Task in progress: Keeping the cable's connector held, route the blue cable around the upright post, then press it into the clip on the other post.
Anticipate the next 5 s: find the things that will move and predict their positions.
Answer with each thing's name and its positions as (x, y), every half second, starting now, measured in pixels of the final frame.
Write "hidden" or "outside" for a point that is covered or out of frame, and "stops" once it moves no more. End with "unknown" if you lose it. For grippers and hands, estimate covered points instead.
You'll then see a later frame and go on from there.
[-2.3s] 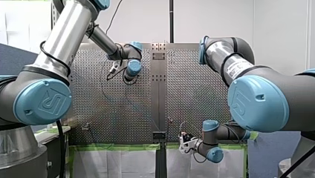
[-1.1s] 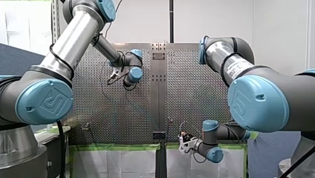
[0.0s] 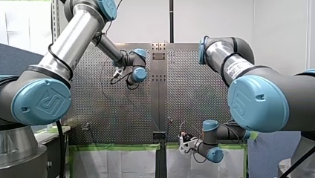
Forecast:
blue cable: (133, 104) (133, 104) (133, 105) (133, 106) (133, 106) (132, 108) (130, 109) (129, 111) (129, 112) (130, 110) (130, 110)
robot's left gripper: (131, 81) (129, 81) (128, 82) (128, 87) (128, 94) (131, 100) (137, 113) (146, 116) (151, 121) (155, 127) (162, 138)

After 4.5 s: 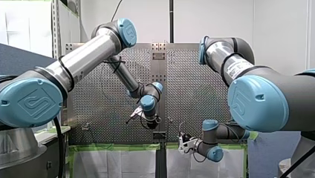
robot's left gripper: (155, 127) (162, 138) (167, 134) (166, 131) (168, 130) (164, 130) (163, 128) (164, 127) (166, 126) (166, 126) (167, 123)
robot's right gripper: (183, 138) (183, 137) (181, 136) (181, 136) (181, 136) (181, 136) (182, 134) (183, 133) (184, 126) (184, 124) (184, 123)

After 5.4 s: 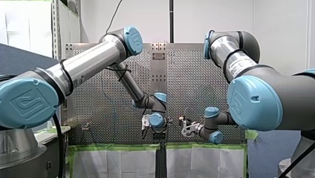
robot's left gripper: (165, 123) (163, 125) (162, 126) (163, 129) (162, 128) (164, 124) (161, 123) (160, 123) (160, 122) (162, 111) (160, 114)
robot's right gripper: (183, 122) (183, 122) (185, 124) (185, 122) (187, 121) stops

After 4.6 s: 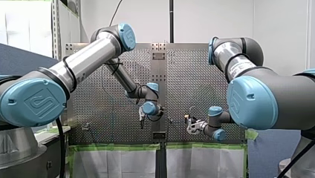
robot's left gripper: (162, 111) (159, 114) (158, 117) (162, 121) (165, 125) (168, 124) (168, 122) (168, 122) (168, 118) (165, 106) (159, 98)

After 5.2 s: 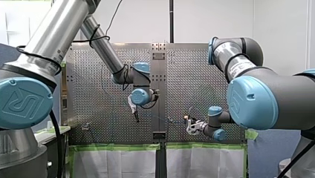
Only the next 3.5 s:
robot's left gripper: (156, 95) (150, 90) (143, 88) (137, 87) stops

